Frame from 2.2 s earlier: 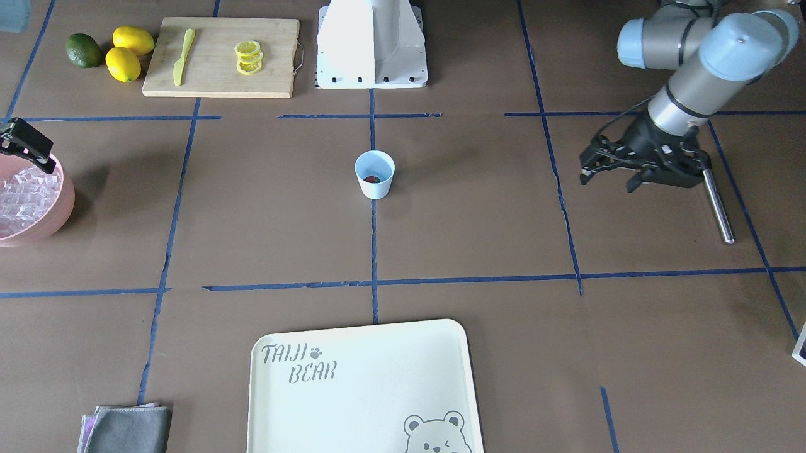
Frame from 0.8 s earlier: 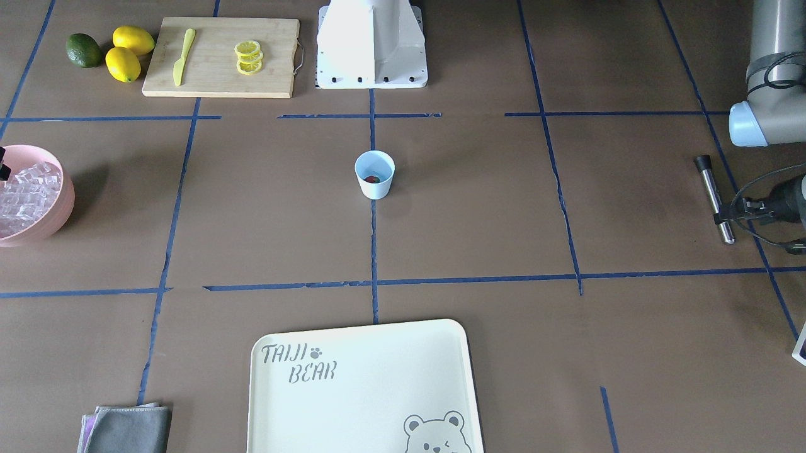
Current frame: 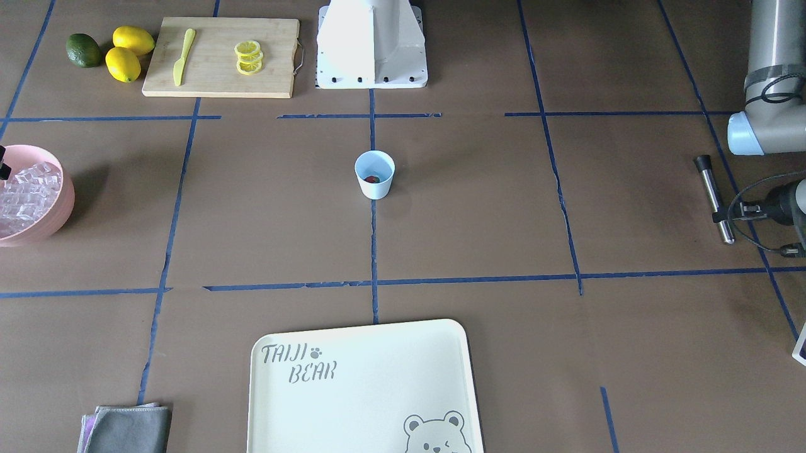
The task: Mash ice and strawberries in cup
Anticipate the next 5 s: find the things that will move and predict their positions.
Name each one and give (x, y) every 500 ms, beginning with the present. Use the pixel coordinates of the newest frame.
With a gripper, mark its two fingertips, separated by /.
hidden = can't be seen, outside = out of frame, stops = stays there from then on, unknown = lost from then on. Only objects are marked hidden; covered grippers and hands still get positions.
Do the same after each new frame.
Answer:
steel muddler with black tip: (715, 199) (715, 199) (712, 200) (709, 201) (673, 192) (587, 170) (501, 147) (419, 151) (376, 151) (369, 144) (363, 137)
robot's left gripper: (751, 216)/(712, 218) (739, 215)/(702, 216) (726, 214)/(700, 215) (716, 216)/(705, 217) (706, 220)/(694, 218) (630, 186)/(617, 180) (501, 157)/(488, 146) (403, 162)/(390, 151) (371, 150)/(358, 138) (367, 140)/(356, 128) (362, 136)/(351, 125)

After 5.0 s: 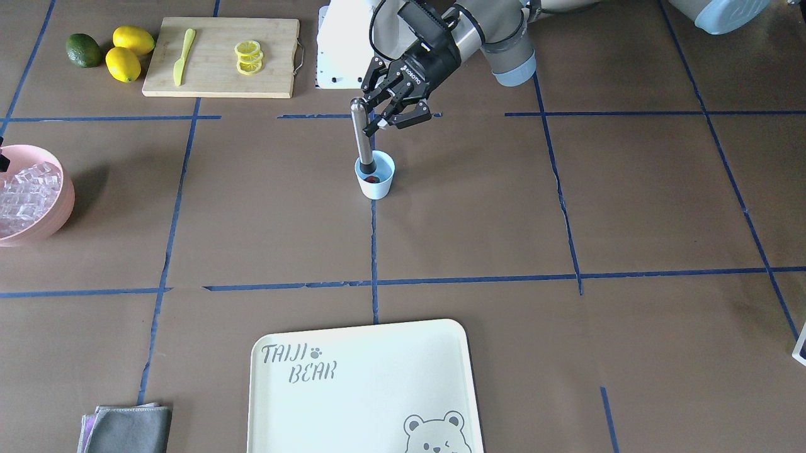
steel muddler with black tip: (363, 137) (366, 143) (370, 149) (371, 150) (371, 148) (371, 142) (385, 142) (461, 172) (549, 182) (648, 174) (699, 176)
robot's left gripper: (362, 137)/(351, 125) (363, 141)/(353, 131) (367, 147)/(357, 137) (369, 148)/(359, 138) (369, 146)/(359, 136) (356, 125)/(346, 113) (378, 138)/(365, 127) (453, 171)/(437, 163) (581, 206)/(564, 199) (685, 193)/(671, 191) (713, 189)/(700, 190)

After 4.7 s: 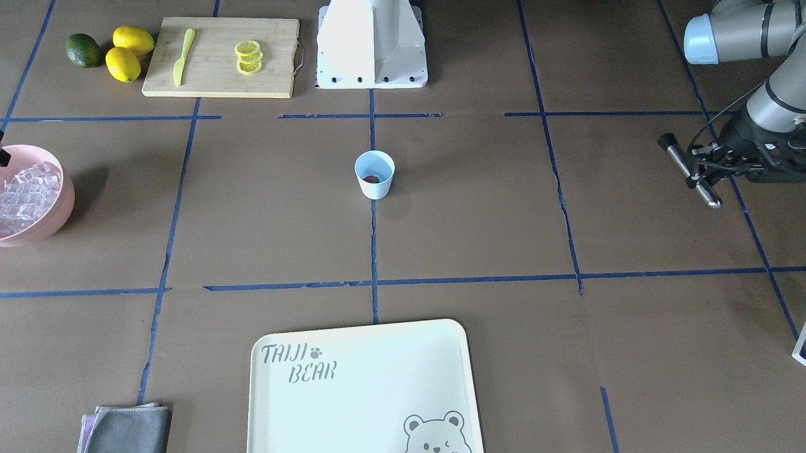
steel muddler with black tip: (690, 171) (706, 180) (709, 183) stops
robot's left gripper: (702, 186)/(688, 186) (717, 194)/(704, 196) (719, 201)/(706, 202) (719, 200)/(706, 202) (725, 200)/(704, 203) (740, 197)/(696, 200) (786, 176)/(740, 175) outside outside stops
robot's right gripper: (7, 161)/outside (7, 161)/outside (7, 161)/outside (7, 160)/outside (7, 159)/outside (6, 159)/outside outside outside outside outside outside

